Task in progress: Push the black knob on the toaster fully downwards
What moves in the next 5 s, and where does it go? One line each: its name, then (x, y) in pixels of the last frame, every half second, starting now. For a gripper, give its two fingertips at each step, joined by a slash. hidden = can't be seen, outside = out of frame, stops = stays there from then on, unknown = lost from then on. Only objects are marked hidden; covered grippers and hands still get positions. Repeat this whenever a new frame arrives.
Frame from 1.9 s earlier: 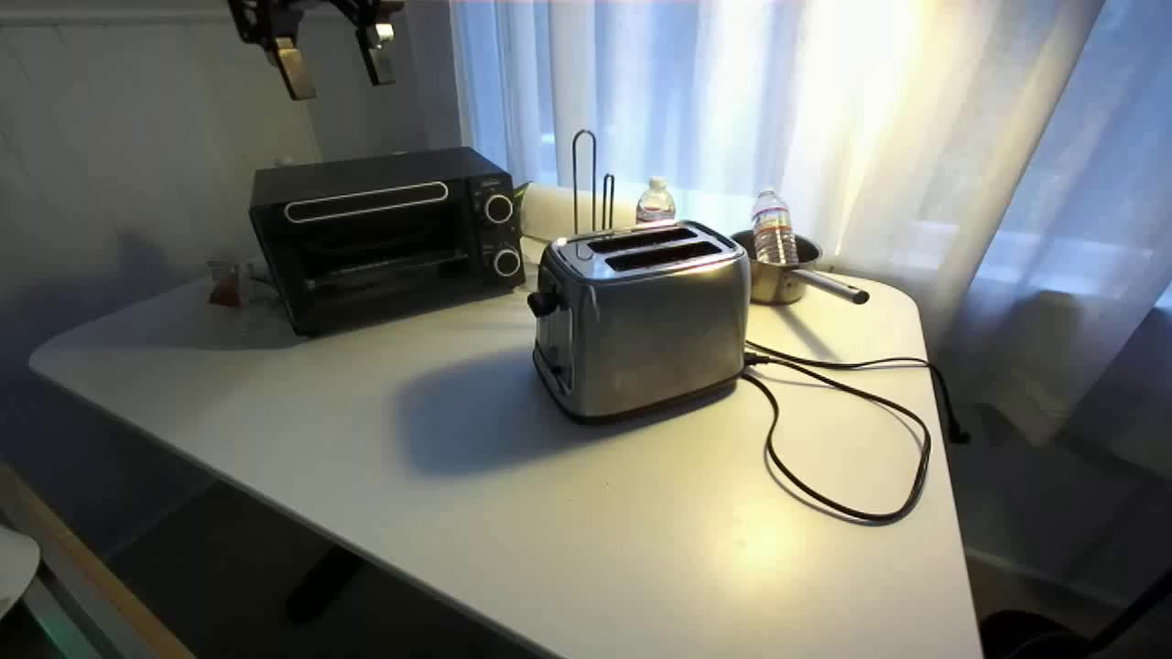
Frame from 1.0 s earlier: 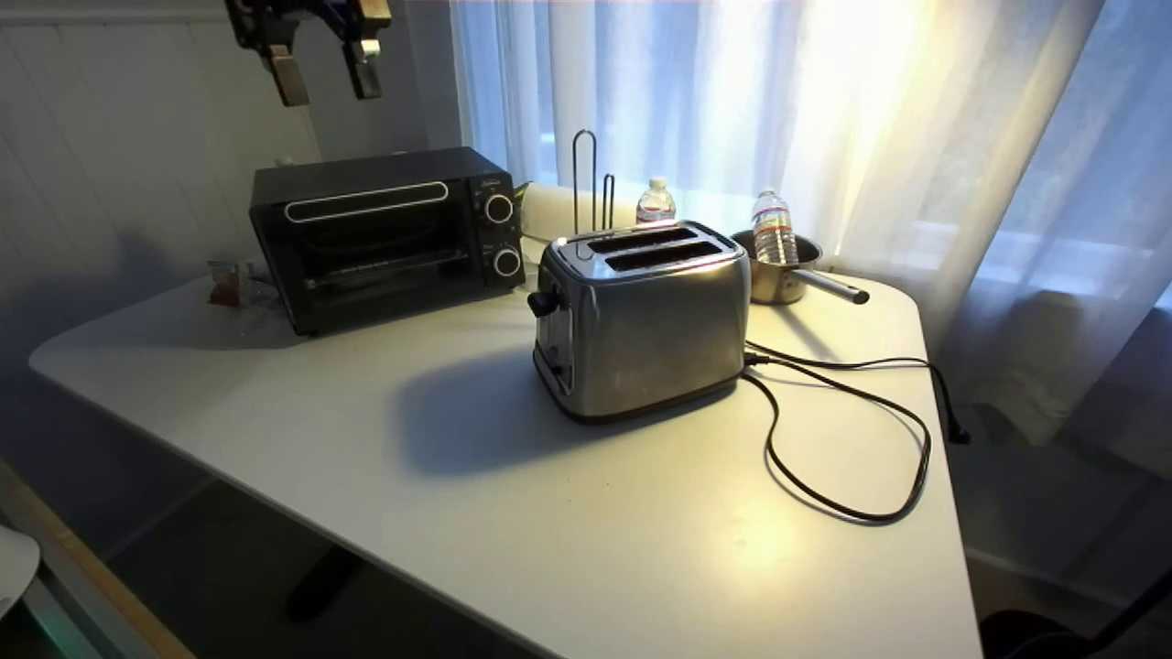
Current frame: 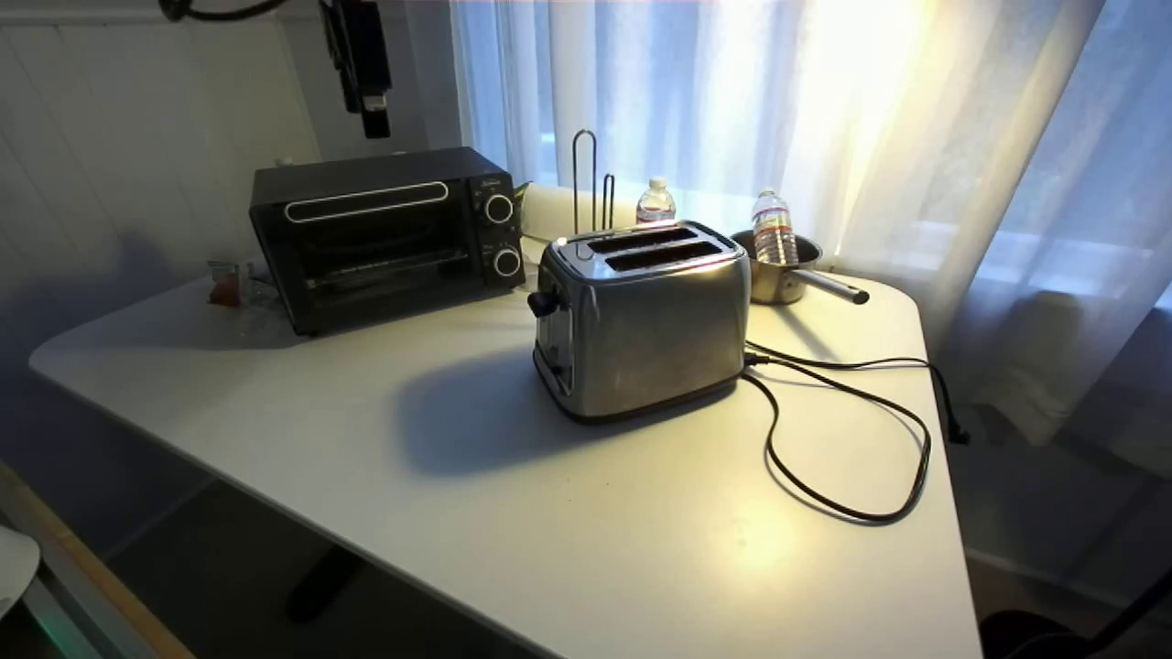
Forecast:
black toaster lever knob: (542, 302) (542, 302) (542, 302) (542, 302) (543, 304) (544, 307) (544, 313) (544, 322) (544, 324) (546, 329) (546, 346)
gripper: (379, 137)/(361, 115) (437, 167)/(424, 149) (486, 213)/(482, 208) (514, 252)/(514, 252) (531, 283)/(531, 283) (541, 295)/(541, 295) (541, 314)/(541, 314) (538, 314)/(538, 314) (538, 314)/(538, 314) (542, 320)/(542, 319) (543, 336)/(543, 336)

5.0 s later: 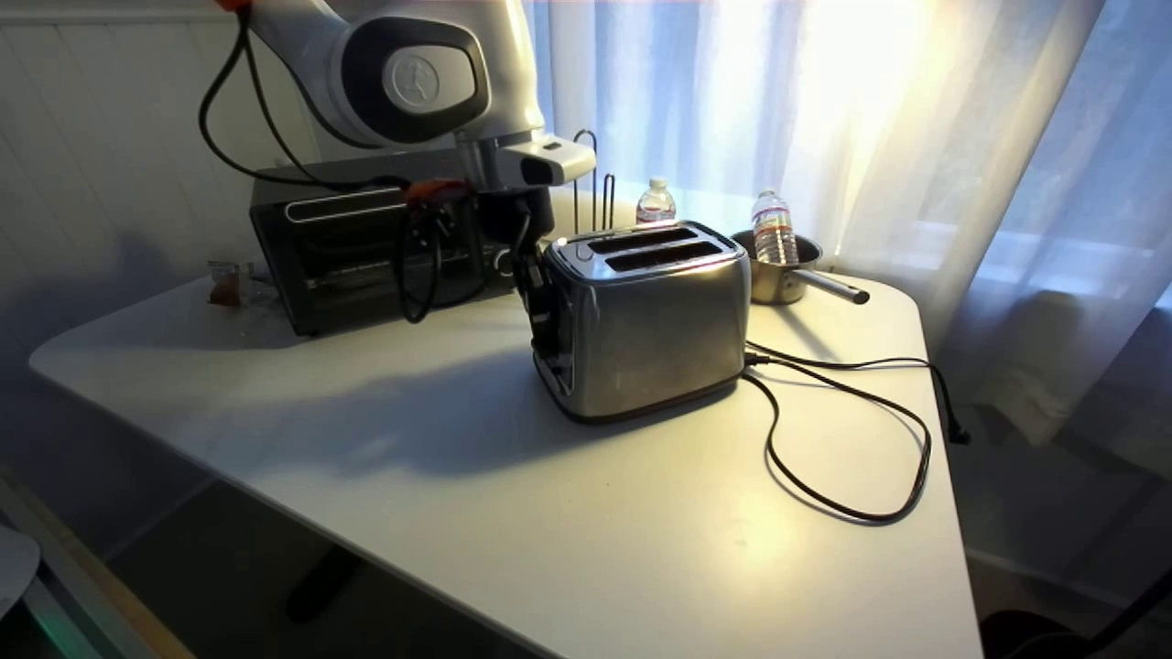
black toaster lever knob: (546, 346) (546, 349) (546, 350) (546, 350) (546, 350) (546, 347) (545, 338) (544, 322) (542, 306) stops
gripper: (543, 336)/(543, 336) (543, 341)/(543, 341) (543, 341)/(543, 341) (543, 341)/(543, 341) (543, 341)/(543, 341) (543, 339)/(543, 339) (541, 331)/(541, 331) (525, 322)/(525, 322) (506, 303)/(505, 303) (507, 247)/(502, 239) (523, 216)/(500, 193)

